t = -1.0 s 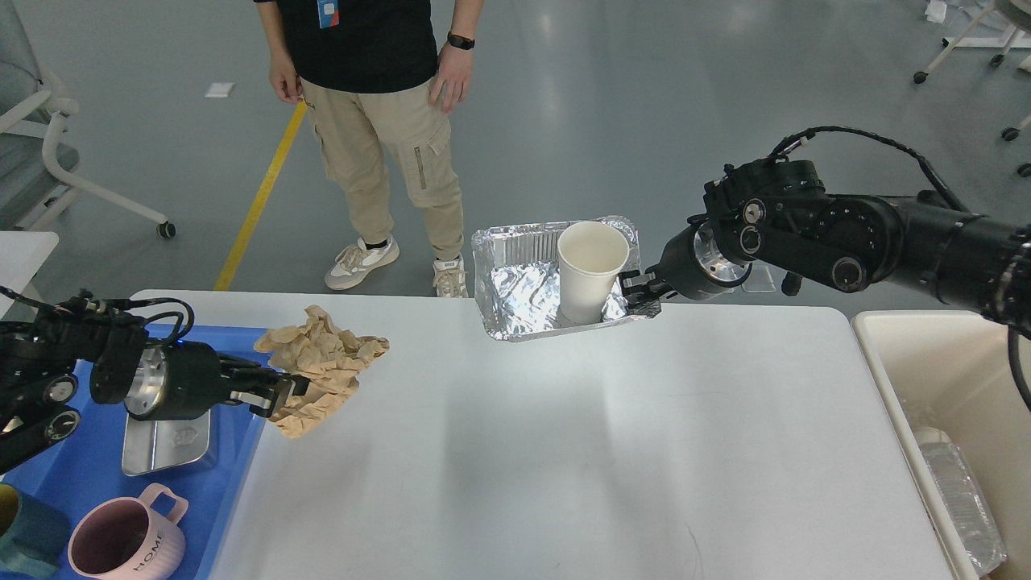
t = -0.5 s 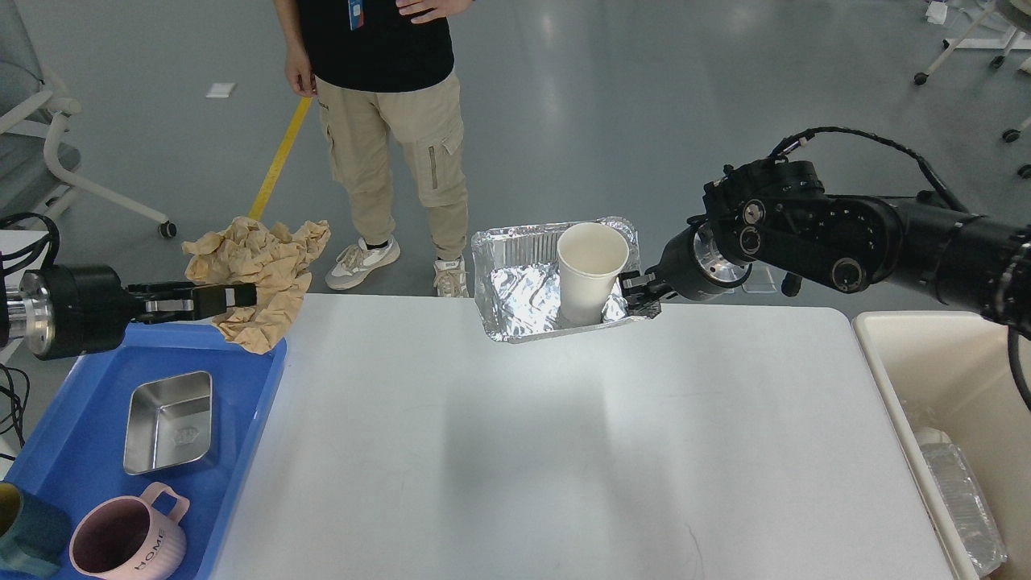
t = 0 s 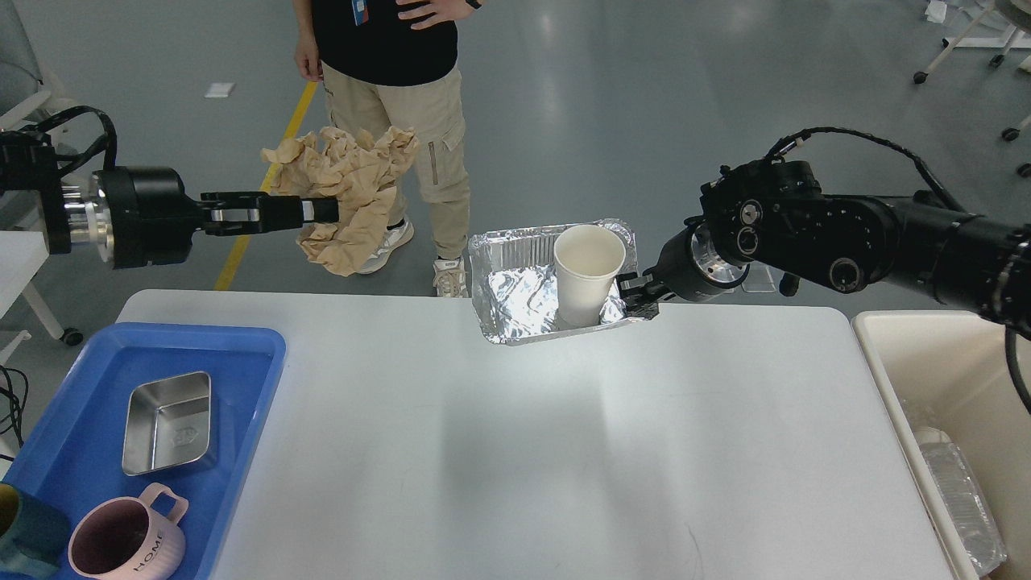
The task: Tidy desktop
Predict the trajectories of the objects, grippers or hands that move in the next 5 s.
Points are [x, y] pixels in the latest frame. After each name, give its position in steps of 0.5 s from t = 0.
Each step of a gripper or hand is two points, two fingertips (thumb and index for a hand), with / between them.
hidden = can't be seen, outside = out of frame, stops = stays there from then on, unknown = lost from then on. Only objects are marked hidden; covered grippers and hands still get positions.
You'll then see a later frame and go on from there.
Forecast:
crumpled brown paper: [343, 195] [455, 212] [514, 240] [522, 248] [531, 267] [533, 266] [535, 265] [554, 259] [625, 231] [799, 250] [963, 272]
aluminium foil tray: [554, 282] [551, 279] [556, 276] [564, 277] [568, 279] [572, 277] [575, 278] [592, 271] [661, 252] [818, 290] [964, 327]
white paper cup: [586, 274] [585, 271] [591, 266] [603, 263] [614, 258] [619, 258] [620, 259] [639, 254] [710, 237] hidden hidden
hand on the left: [319, 76]/[309, 82] [306, 73]/[297, 78] [314, 79]/[303, 85] [321, 77]/[311, 85] [322, 74]/[312, 83] [323, 53]/[313, 61] [301, 18]/[292, 27] outside outside outside outside
hand on the right: [411, 0]/[396, 3] [409, 0]/[397, 3] [417, 0]/[407, 10] [417, 0]/[403, 5] [414, 0]/[400, 5] [405, 6]/[396, 12] [353, 27]/[366, 43] outside outside outside outside
robot's left gripper: [332, 205]/[329, 205] [447, 216]/[442, 216] [509, 244]/[499, 242] [523, 250]/[476, 242] [533, 218]/[487, 221] [378, 214]/[330, 227] [257, 187]/[243, 240] [198, 210]/[217, 272] [185, 263]/[199, 324] [187, 259]/[201, 320] [175, 249]/[188, 311]
robot's right gripper: [624, 304]/[624, 304] [621, 300]/[621, 300] [625, 298]/[625, 298] [632, 296]/[632, 296] [635, 297]/[635, 297] [638, 297]/[638, 297] [640, 298]/[640, 298] [646, 296]/[646, 296] [725, 282]/[725, 282] [892, 324]/[892, 324] [993, 397]/[993, 397]

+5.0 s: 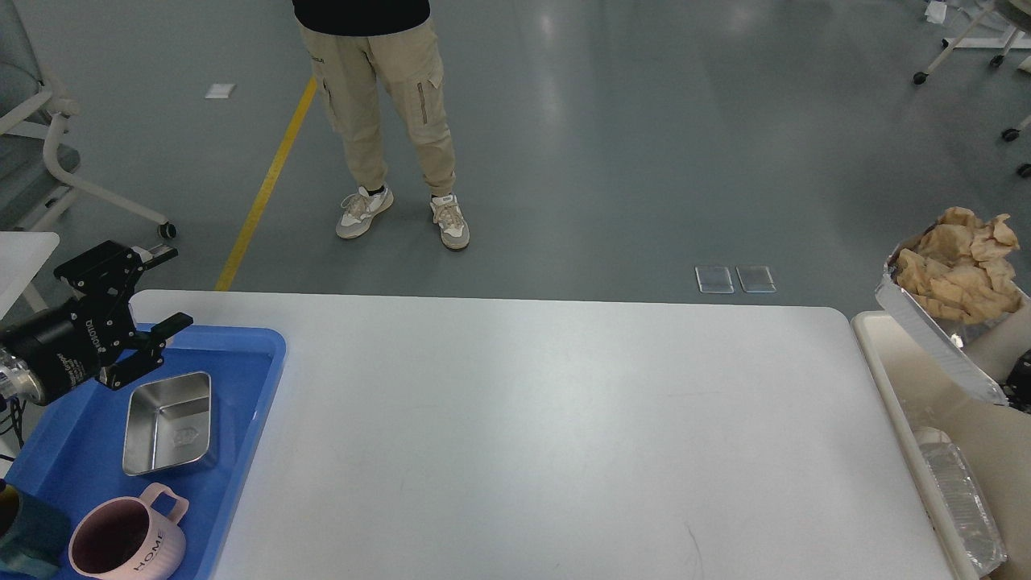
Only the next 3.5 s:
crumpled brown paper: [959, 267] [1010, 320] [1012, 364] [992, 421] [972, 479] [968, 488] stops
aluminium foil tray: [960, 325] [1004, 346] [1013, 393] [1006, 469] [1000, 545] [999, 557] stops
hand on the left: outside [319, 8]/[311, 19] [299, 40]/[293, 50] [302, 38]/[294, 48] [304, 37]/[296, 46] [301, 41]/[292, 49] [267, 42]/[263, 55] outside
hand on the right: outside [435, 35]/[445, 43] [456, 31]/[464, 41] [447, 32]/[456, 44] [438, 34]/[448, 48] [424, 41]/[437, 53] [422, 37]/[435, 43] outside
robot's left gripper: [177, 250]/[190, 312] [168, 244]/[181, 307] [158, 233]/[173, 297] [153, 228]/[169, 292] [149, 227]/[165, 291] [142, 211]/[162, 276] [161, 194]/[185, 259] [154, 160]/[195, 224]
robot's right gripper: [988, 389]/[988, 389] outside outside outside [971, 371]/[1004, 435] [774, 275]/[787, 336] [712, 201]/[700, 267] [662, 199]/[635, 261]

